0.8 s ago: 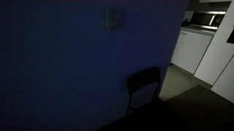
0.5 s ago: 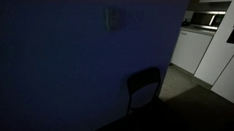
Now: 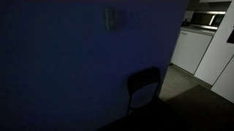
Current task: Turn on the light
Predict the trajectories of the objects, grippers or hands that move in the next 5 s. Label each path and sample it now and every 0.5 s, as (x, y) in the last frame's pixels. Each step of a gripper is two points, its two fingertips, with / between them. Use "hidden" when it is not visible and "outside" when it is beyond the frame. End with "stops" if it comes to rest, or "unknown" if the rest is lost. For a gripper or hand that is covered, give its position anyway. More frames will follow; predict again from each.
gripper: (233, 37)/(231, 42) (229, 32)/(227, 37) (202, 28)/(202, 36) (192, 26)/(193, 34) (171, 26)/(171, 36) (158, 24)/(161, 35) (153, 19)/(156, 31) (149, 17)/(153, 30) (143, 26)/(147, 37) (139, 29)/(144, 39) (142, 26)/(147, 36)

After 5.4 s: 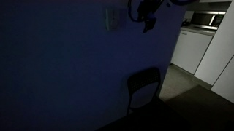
gripper: (139, 21)/(144, 32) (132, 24)/(138, 34) (130, 24)/(136, 34) (130, 24)/(135, 34) (133, 29)/(136, 38) (130, 28)/(133, 38) (130, 25)/(136, 36) (133, 22)/(139, 33) (133, 22)/(139, 33) (133, 22)/(139, 33) (131, 9)/(138, 22)

